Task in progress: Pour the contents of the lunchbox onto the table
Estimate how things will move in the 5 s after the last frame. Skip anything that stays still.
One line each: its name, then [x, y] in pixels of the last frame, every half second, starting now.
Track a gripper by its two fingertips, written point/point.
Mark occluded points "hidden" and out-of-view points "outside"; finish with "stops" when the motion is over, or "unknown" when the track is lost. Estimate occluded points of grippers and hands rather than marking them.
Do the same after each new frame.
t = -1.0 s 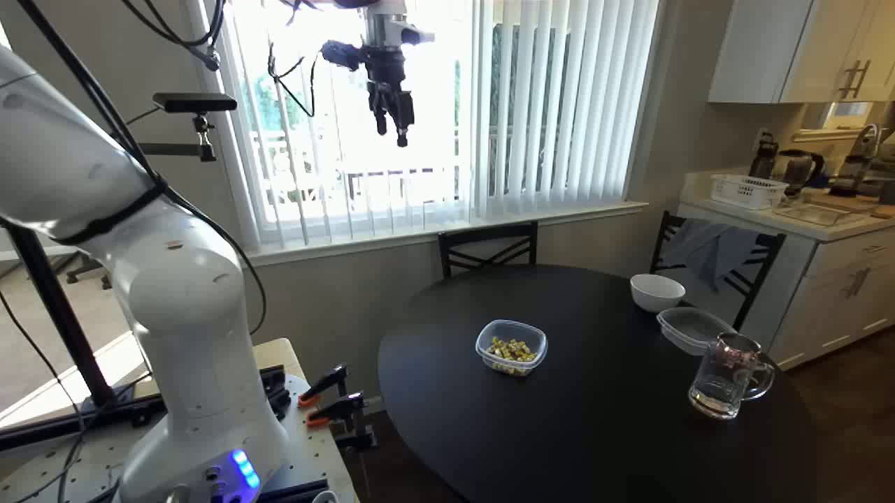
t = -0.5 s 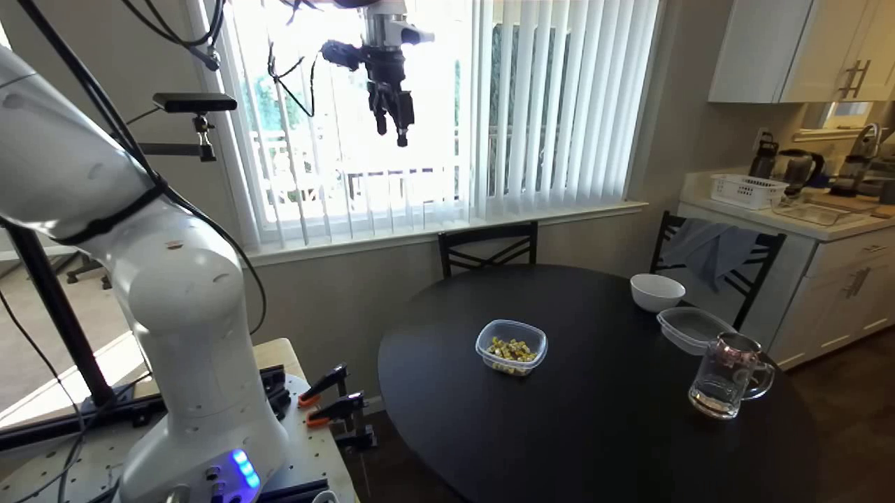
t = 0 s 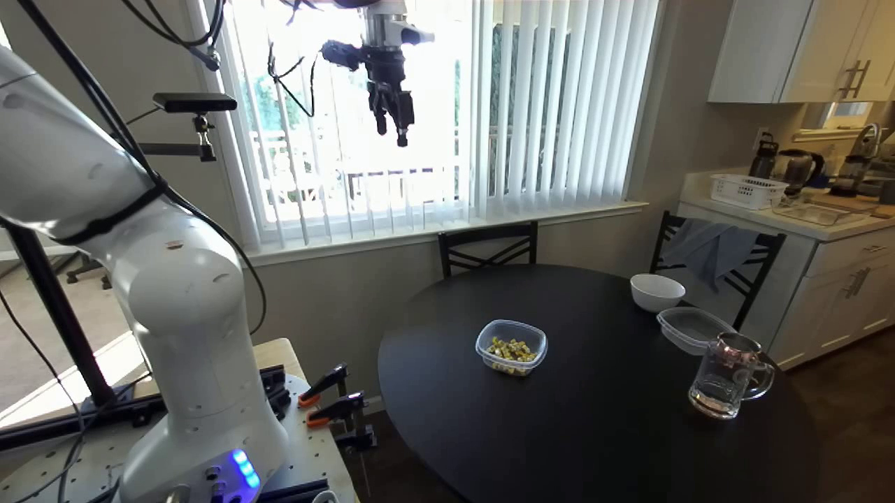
gripper: [402, 146]/[384, 136] [412, 178]/[396, 166] [456, 240]/[444, 227] [478, 269]/[467, 258] [478, 268]/[467, 257] [479, 273]/[468, 262] [490, 307]/[476, 299] [509, 327]/[493, 322] [505, 342]/[486, 335] [500, 338]/[481, 331] [490, 329]/[476, 323]

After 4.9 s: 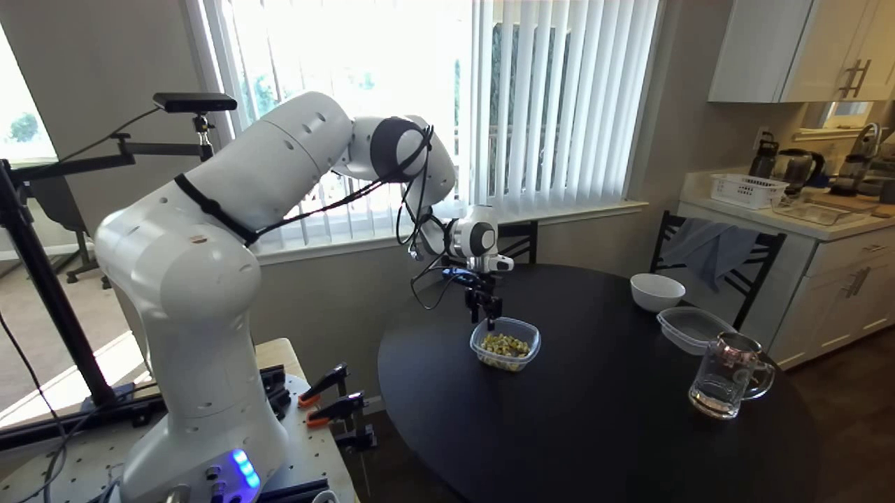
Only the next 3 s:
clear plastic lunchbox: [505, 344] [500, 339] [494, 328] [479, 310] [464, 292] [454, 282] [443, 271]
gold wrapped candies: [505, 348] [500, 343] [494, 333] [480, 316] [466, 299] [463, 317] [460, 334]
gripper: [491, 331]/[476, 323] [488, 325]/[482, 321] [483, 313]/[480, 311] [474, 282]/[472, 280] [458, 269]/[457, 267] [443, 258]/[442, 255] [446, 244]/[445, 241]

